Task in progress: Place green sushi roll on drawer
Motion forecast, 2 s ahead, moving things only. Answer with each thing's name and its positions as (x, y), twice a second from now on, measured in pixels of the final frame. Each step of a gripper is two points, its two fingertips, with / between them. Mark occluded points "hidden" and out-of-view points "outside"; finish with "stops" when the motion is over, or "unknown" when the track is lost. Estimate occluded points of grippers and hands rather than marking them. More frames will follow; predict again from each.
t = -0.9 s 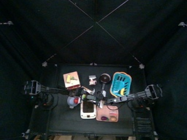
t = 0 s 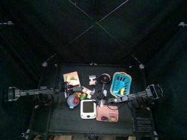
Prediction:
robot's left gripper: (78, 88)/(78, 94) (73, 82)/(75, 87) stops

